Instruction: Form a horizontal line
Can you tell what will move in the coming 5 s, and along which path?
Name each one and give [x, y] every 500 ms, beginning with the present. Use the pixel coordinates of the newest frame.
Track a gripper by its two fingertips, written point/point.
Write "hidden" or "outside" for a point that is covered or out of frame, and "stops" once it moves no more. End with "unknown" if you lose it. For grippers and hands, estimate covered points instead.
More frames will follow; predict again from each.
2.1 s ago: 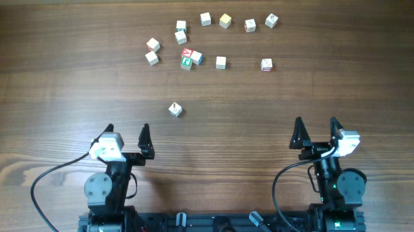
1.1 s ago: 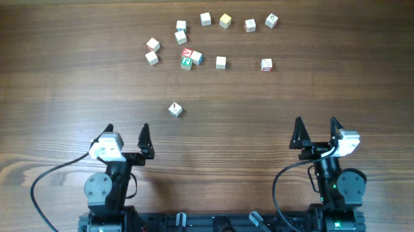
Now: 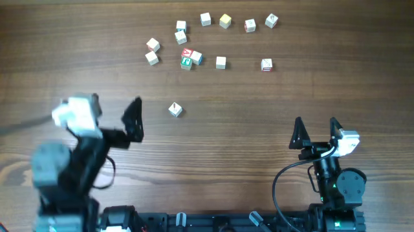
white block with dark stroke mark: [175, 110] [175, 110] [175, 110] hidden hidden [164, 110] [148, 110] hidden hidden hidden hidden
robot's left gripper: [99, 95]/[139, 99] [128, 84]/[159, 85] [156, 96]/[181, 107] [159, 94]/[183, 109] [167, 105]/[183, 115] [169, 112]/[172, 114] [120, 101]/[125, 102] [85, 109]/[91, 109] [89, 114]/[95, 115] [89, 114]/[95, 115] [82, 116]/[98, 117]

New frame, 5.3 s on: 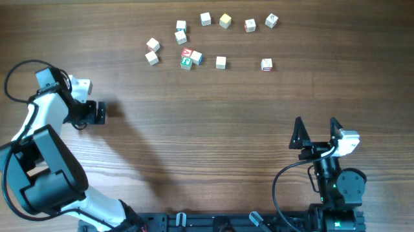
robot's left gripper: [75, 116]/[104, 116] [42, 43]/[83, 43] [108, 6]/[145, 11] [138, 40]/[167, 33] [141, 64]/[164, 50] [149, 63]/[153, 61] [121, 86]/[127, 85] [112, 123]/[118, 121] [104, 120]/[110, 119] stops

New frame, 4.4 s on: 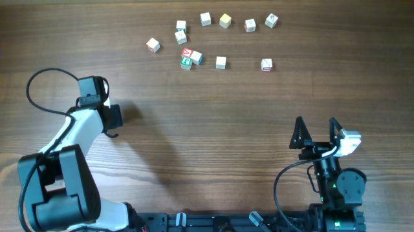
robot's left gripper: [103, 121]/[109, 120] [102, 121]/[108, 120] [102, 120]/[108, 119] [100, 120]/[110, 119] [98, 120]/[112, 120] [100, 123]/[114, 122] [103, 129]/[117, 129] [102, 132]/[117, 131] [97, 134]/[112, 133] [91, 135]/[106, 134] [88, 133]/[103, 130]

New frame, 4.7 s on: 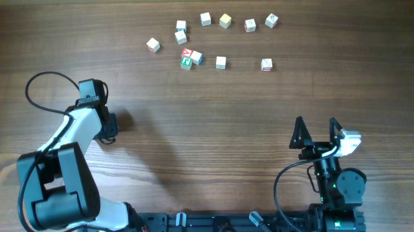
robot's left gripper: [90, 134]/[105, 132] [87, 133]/[101, 131] [74, 145]/[105, 138] [98, 148]/[127, 135] [92, 122]/[125, 112] [89, 119]/[125, 112] [93, 126]/[128, 118] stops
robot's right gripper: [299, 117]/[330, 118] [299, 117]/[330, 118] [300, 117]/[328, 119] [297, 117]/[320, 119] [303, 114]/[299, 121] [288, 103]/[301, 114] [274, 74]/[294, 87] [255, 71]/[276, 80] [225, 49]/[248, 53] [206, 34]/[229, 27] [190, 57]/[208, 42]

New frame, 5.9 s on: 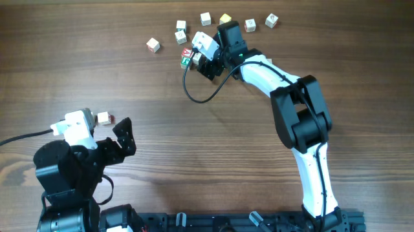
white block with blue side: [197, 58] [196, 57] [196, 57] [184, 59] [144, 95] [138, 99] [132, 102] [126, 106] hidden hidden hidden
robot's left gripper: [94, 128]/[129, 120] [94, 128]/[129, 120] [94, 128]/[129, 120] [94, 128]/[129, 120] [94, 128]/[129, 120] [77, 121]/[115, 111] outside/[30, 79] outside/[30, 80] [11, 113]/[40, 82] [14, 114]/[42, 84] [14, 114]/[42, 84]
robot's right gripper: [197, 67]/[209, 45] [195, 64]/[201, 51] [196, 59]/[200, 53] [181, 62]/[186, 60] [141, 101]/[147, 99] [139, 103]/[146, 102] [130, 100]/[137, 100] [123, 108]/[131, 107] [123, 104]/[131, 103] [124, 109]/[131, 108] [120, 113]/[127, 114]

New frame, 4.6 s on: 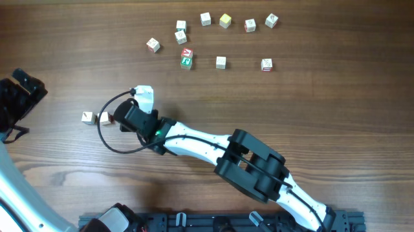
robot's right gripper: [125, 111]/[133, 111] [118, 113]/[126, 114] [117, 115]/[126, 117] [113, 114]/[128, 117] [104, 108]/[131, 113] [161, 44]/[191, 48] [209, 42]/[235, 45] [221, 59]/[227, 59] [174, 61]/[181, 61] [125, 111]/[133, 110] [118, 100]/[125, 100]

